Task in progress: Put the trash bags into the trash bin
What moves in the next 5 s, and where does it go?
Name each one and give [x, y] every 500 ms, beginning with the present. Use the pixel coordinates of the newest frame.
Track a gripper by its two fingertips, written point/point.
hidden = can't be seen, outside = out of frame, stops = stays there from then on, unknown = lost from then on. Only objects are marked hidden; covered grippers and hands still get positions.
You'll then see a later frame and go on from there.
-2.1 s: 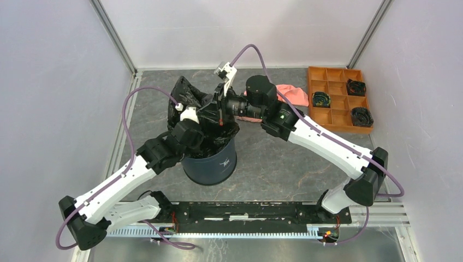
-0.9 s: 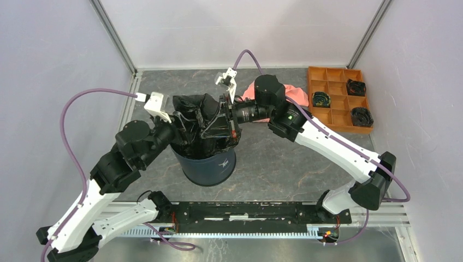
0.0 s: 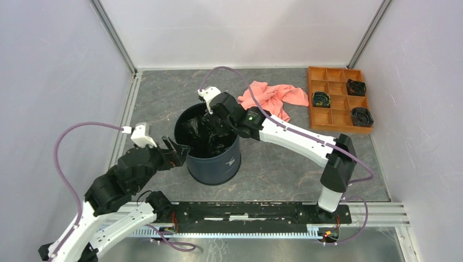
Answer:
black trash bag: [205, 135] [221, 125] [222, 123] [223, 122] [226, 120] [222, 121] [219, 126] [219, 135] stops
dark blue trash bin: [208, 144] [223, 138] stops
robot's left gripper: [171, 150]/[189, 146] [192, 139]/[210, 137] [208, 122]/[224, 129] [218, 123]/[223, 125] [212, 123]/[212, 123] [208, 128]/[208, 128] [200, 145]/[200, 145] [197, 162]/[197, 162] [181, 167]/[192, 160] [170, 150]/[181, 146] [176, 139]/[184, 137]
robot's right gripper: [216, 124]/[216, 124] [225, 110]/[225, 110] [218, 109]/[218, 109] [218, 103]/[218, 103] [233, 105]/[248, 94] [251, 114]/[267, 104] [254, 129]/[254, 129] [257, 142]/[257, 142] [265, 139]/[275, 131] [251, 117]/[261, 99] [230, 129]/[236, 107]

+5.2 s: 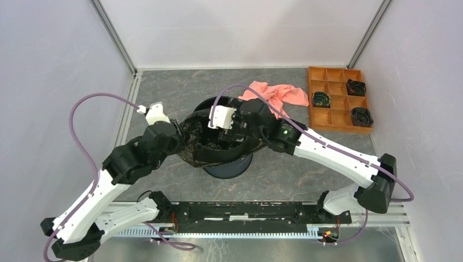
black trash bag: [219, 137] [221, 130] [223, 128] [221, 128] [221, 129] [221, 129] [221, 129] [219, 128] stops
robot's left gripper: [179, 138]/[186, 136] [177, 129]/[183, 127] [178, 127]/[186, 124] [161, 113]/[181, 111] [208, 109]/[220, 123] [212, 101]/[220, 112] [214, 99]/[215, 100] [214, 92]/[214, 92] [206, 83]/[206, 83] [178, 85]/[190, 87] [179, 102]/[193, 109]
robot's right gripper: [229, 126]/[235, 105] [236, 96]/[237, 94] [236, 85]/[237, 85] [257, 93]/[274, 78] [256, 116]/[267, 102] [257, 120]/[265, 109] [252, 122]/[262, 110] [255, 106]/[255, 106] [254, 100]/[254, 100] [256, 100]/[257, 100] [255, 94]/[269, 82]

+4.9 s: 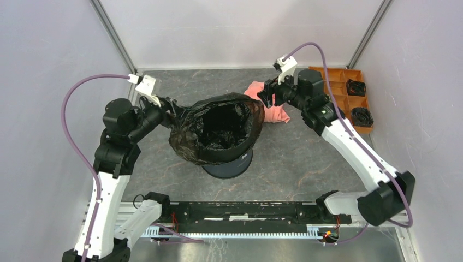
robot's left gripper: [177, 101]/[191, 107] [178, 104]/[193, 110] [178, 105]/[193, 111] [188, 105]/[202, 111] [189, 103]/[204, 111] [190, 95]/[205, 102] [202, 91]/[217, 99] [197, 92]/[205, 94] [190, 96]/[206, 100] [186, 108]/[203, 117] [188, 100]/[201, 106]
robot's right gripper: [257, 94]/[269, 86] [224, 116]/[226, 101] [221, 111]/[221, 103] [220, 110]/[221, 102] [217, 104]/[217, 104] [217, 78]/[217, 78] [214, 86]/[214, 86] [216, 83]/[216, 83] [216, 83]/[216, 83] [214, 78]/[214, 78] [213, 78]/[213, 78]

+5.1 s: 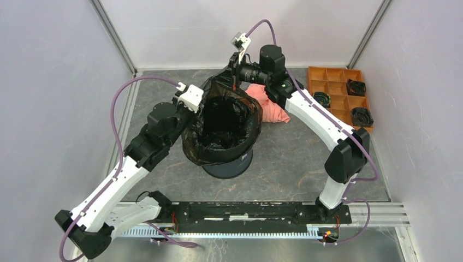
black trash bag: [222, 122] [222, 121] [222, 126] [224, 131] [224, 133] stops
robot's left gripper: [190, 100]/[199, 105] [196, 95]/[196, 95] [190, 110]/[190, 110] [195, 130]/[195, 130] [194, 131]/[194, 131] [194, 133]/[194, 133] [189, 136]/[190, 136] [170, 147]/[179, 138] [187, 159]/[193, 153] [197, 160]/[197, 159] [196, 157]/[196, 157]
robot's right gripper: [213, 78]/[213, 78] [215, 77]/[215, 77] [219, 90]/[219, 90] [227, 96]/[234, 90] [269, 98]/[280, 92] [255, 118]/[257, 117] [256, 129]/[256, 128] [260, 122]/[267, 119] [257, 128]/[266, 123] [259, 145]/[267, 138] [253, 154]/[257, 149]

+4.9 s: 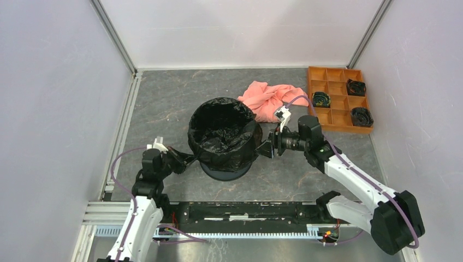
black trash bag: [224, 135] [223, 135] [223, 135] [223, 135] [223, 135] [222, 135] [222, 135] [222, 135] [221, 135] [214, 133] [181, 133]
dark blue trash bin: [224, 139] [224, 139] [224, 139] [224, 139] [224, 139] [224, 139] [224, 139] [224, 139] [224, 139] [215, 138] [183, 138]
robot's left gripper: [197, 157]/[197, 157] [191, 158]/[191, 158] [176, 149]/[185, 138] [181, 100]/[190, 95] [229, 107]/[241, 108] [221, 129]/[230, 130] [227, 143]/[233, 144] [221, 139]/[237, 141] [211, 117]/[230, 119] [183, 110]/[199, 115] [153, 114]/[169, 120]
robot's right gripper: [254, 151]/[260, 145] [257, 158]/[259, 157] [267, 146]/[279, 138] [255, 125]/[258, 124] [253, 131]/[253, 131] [255, 131]/[263, 128] [260, 141]/[271, 136] [261, 147]/[273, 140] [262, 154]/[276, 144] [248, 145]/[263, 135] [207, 145]/[221, 132]

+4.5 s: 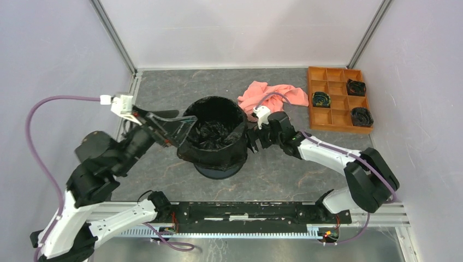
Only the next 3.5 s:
black trash bag: [213, 133] [179, 133] [160, 129] [156, 122] [151, 115] [152, 92] [155, 79] [157, 67]
dark blue trash bin: [215, 138] [181, 138] [162, 134] [158, 127] [154, 120] [155, 99] [157, 86] [159, 75]
robot's left gripper: [181, 110]/[197, 115] [153, 115]/[169, 121] [149, 119]/[165, 125] [145, 118]/[161, 124] [133, 123]/[147, 132] [140, 121]/[154, 131] [167, 127]/[182, 135] [164, 115]/[179, 119]
robot's right gripper: [247, 145]/[261, 134] [205, 145]/[219, 132] [202, 158]/[216, 149] [177, 173]/[194, 162] [158, 150]/[177, 145] [166, 102]/[185, 101] [188, 126]/[205, 117] [262, 133]/[283, 121]

